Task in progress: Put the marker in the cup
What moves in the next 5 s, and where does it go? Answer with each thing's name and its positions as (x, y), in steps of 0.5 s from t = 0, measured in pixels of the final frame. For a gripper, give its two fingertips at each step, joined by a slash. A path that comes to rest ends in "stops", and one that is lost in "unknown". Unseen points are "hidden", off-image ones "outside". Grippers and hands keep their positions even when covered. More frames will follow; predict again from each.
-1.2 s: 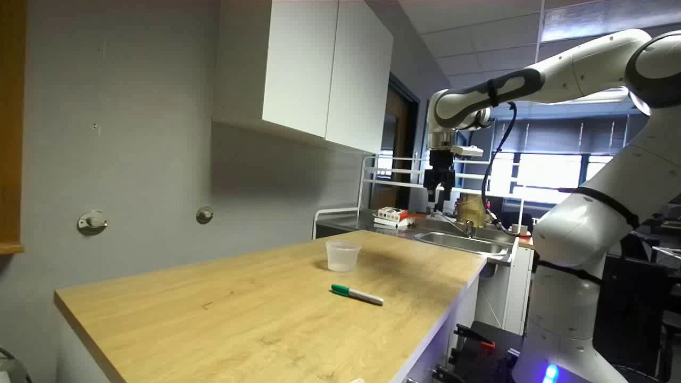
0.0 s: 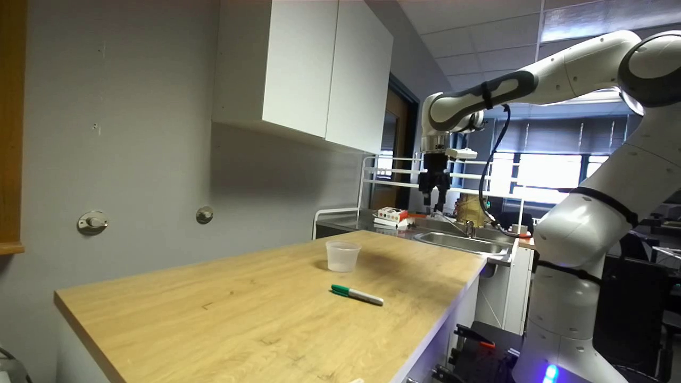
green-capped marker: (356, 295) (356, 295) (356, 295) (356, 295) (356, 295) (356, 295) (356, 295) (356, 295) (356, 295) (359, 282) (363, 235)
gripper: (442, 202)/(428, 204) (415, 210)/(401, 215) (388, 215)/(372, 221) (372, 226)/(359, 233) (365, 244)/(356, 253) (365, 246)/(358, 256) (359, 262)/(358, 271) (357, 281)/(351, 293) (356, 290)/(352, 296) (358, 280)/(356, 283) (361, 230)/(359, 233)

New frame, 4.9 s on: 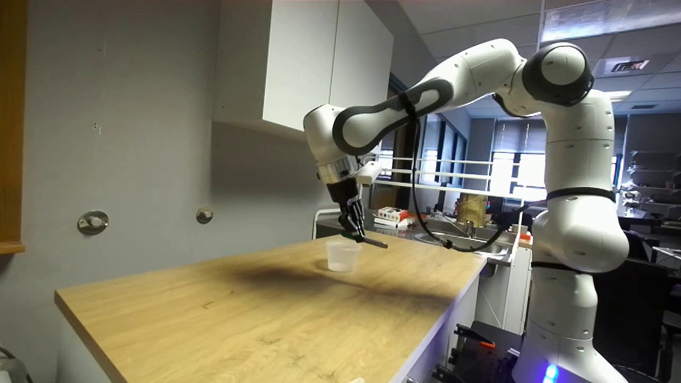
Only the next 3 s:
green-capped marker: (364, 239) (360, 207) (346, 210) (334, 219) (332, 227) (334, 231) (334, 233)
gripper: (361, 237)/(360, 240) (357, 204)/(354, 205) (345, 207)/(341, 208) (329, 217)/(325, 217) (332, 224)/(327, 225) (335, 228)/(330, 229) (339, 229)/(327, 231)

